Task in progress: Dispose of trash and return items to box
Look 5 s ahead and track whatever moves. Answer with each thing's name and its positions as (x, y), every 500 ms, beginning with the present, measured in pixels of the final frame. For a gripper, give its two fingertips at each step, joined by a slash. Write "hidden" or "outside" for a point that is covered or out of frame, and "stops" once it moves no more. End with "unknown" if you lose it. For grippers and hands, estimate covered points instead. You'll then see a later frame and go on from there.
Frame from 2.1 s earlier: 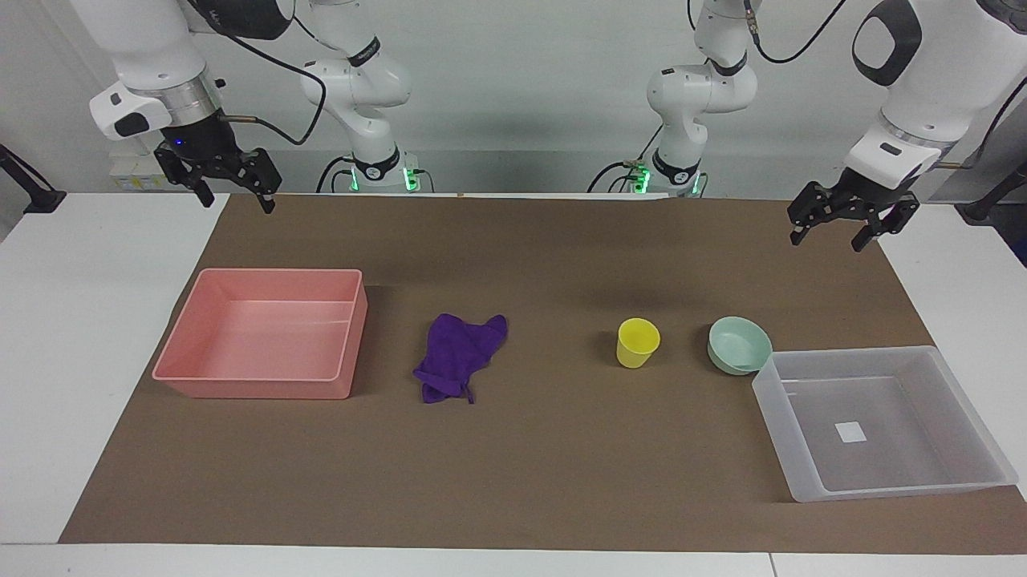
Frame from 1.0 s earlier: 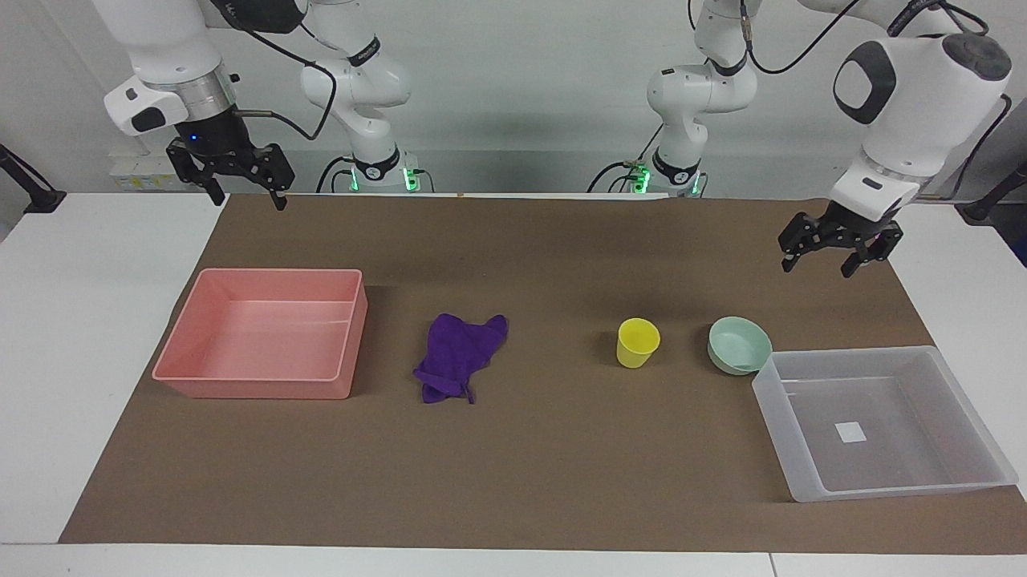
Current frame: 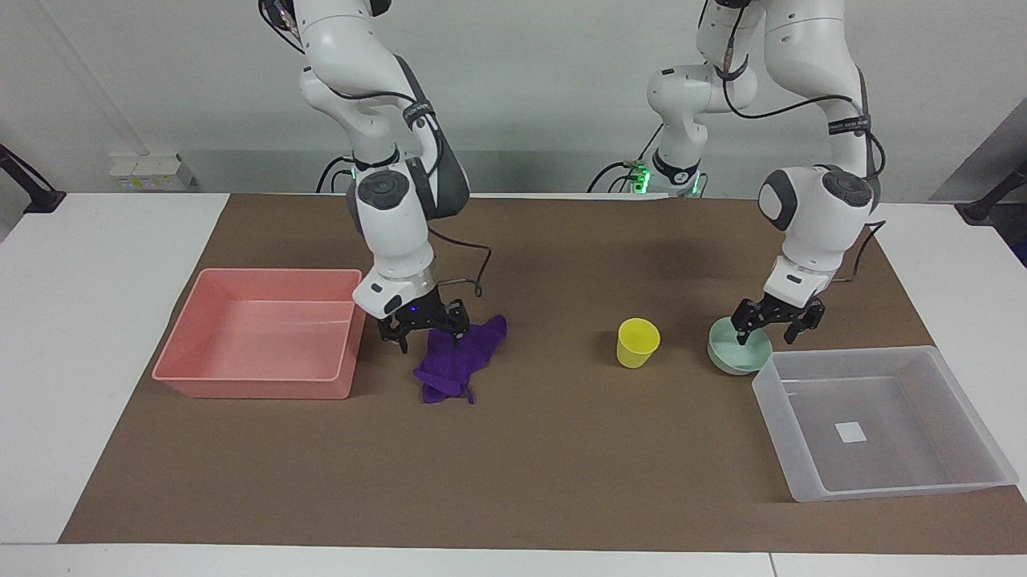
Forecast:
purple cloth: (459, 354) (459, 356) (454, 348) (419, 321) (332, 296) (267, 315) (287, 331) (300, 333) stops
mint green bowl: (740, 345) (738, 345) (739, 344) (786, 330) (855, 369) (880, 420) (867, 445) (851, 441) stops
robot's left gripper: (744, 344)/(787, 343) (745, 359)/(766, 358) (762, 349)/(763, 349) (811, 328)/(813, 328) (894, 369)/(896, 368) (908, 418)/(910, 418) (887, 442)/(889, 442) (870, 437)/(884, 434) (861, 401)/(911, 395) (743, 342)/(795, 346) (657, 338)/(704, 345)
robot's right gripper: (408, 350)/(454, 345) (432, 367)/(472, 361) (439, 352)/(446, 352) (418, 312)/(424, 313) (310, 289)/(316, 289) (246, 317)/(252, 317) (273, 335)/(282, 336) (255, 328)/(299, 331) (285, 297)/(333, 302) (254, 237)/(307, 244) (223, 197)/(278, 205)

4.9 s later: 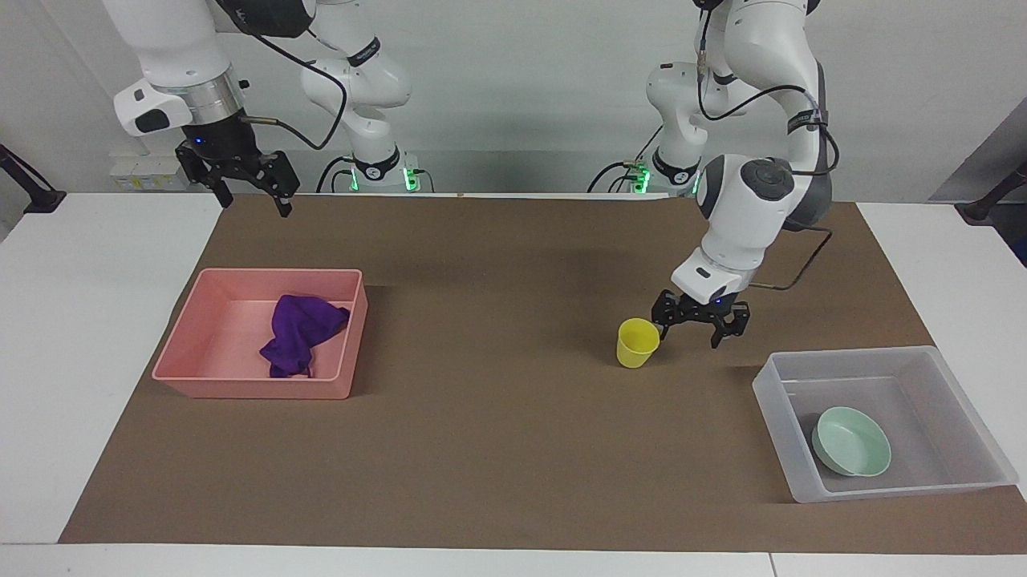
yellow cup: (637, 341) (637, 341) (642, 343) (710, 347) (814, 358) (886, 385) (876, 413) (856, 424) stops
robot's left gripper: (666, 339)/(714, 346) (640, 340)/(674, 346) (658, 345)/(659, 346) (722, 342)/(724, 342) (845, 350)/(846, 350) (926, 379)/(928, 378) (902, 408)/(903, 408) (883, 421)/(885, 421) (864, 418)/(899, 421) (848, 354)/(909, 364) (786, 276)/(846, 286)
robot's right gripper: (231, 204)/(285, 213) (206, 191)/(261, 198) (213, 193)/(268, 200) (215, 183)/(271, 190) (219, 188)/(275, 194) (219, 191)/(275, 197) stops

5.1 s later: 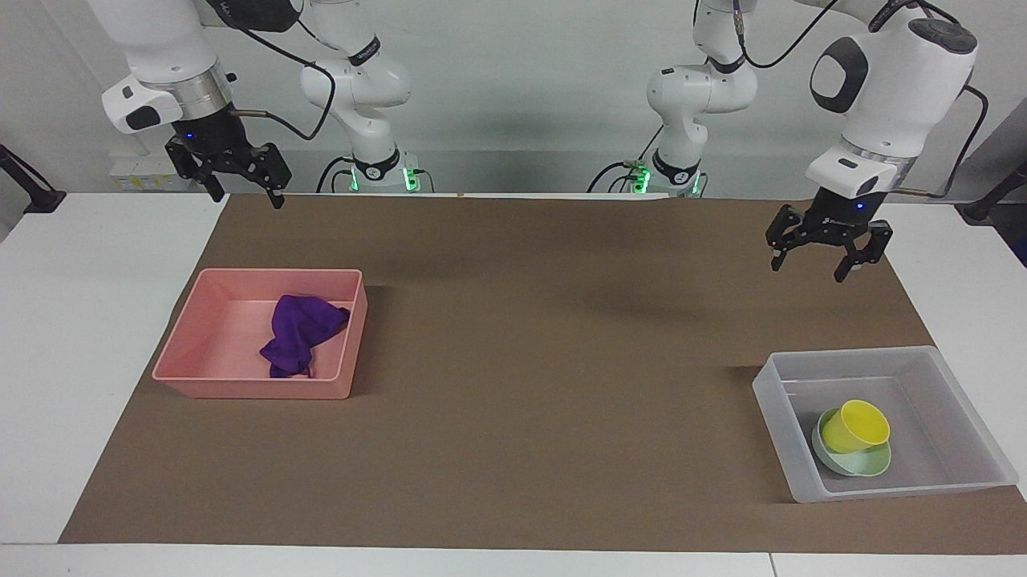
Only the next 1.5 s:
robot's left gripper: (780, 267)/(839, 277) (787, 239)/(847, 250) stops

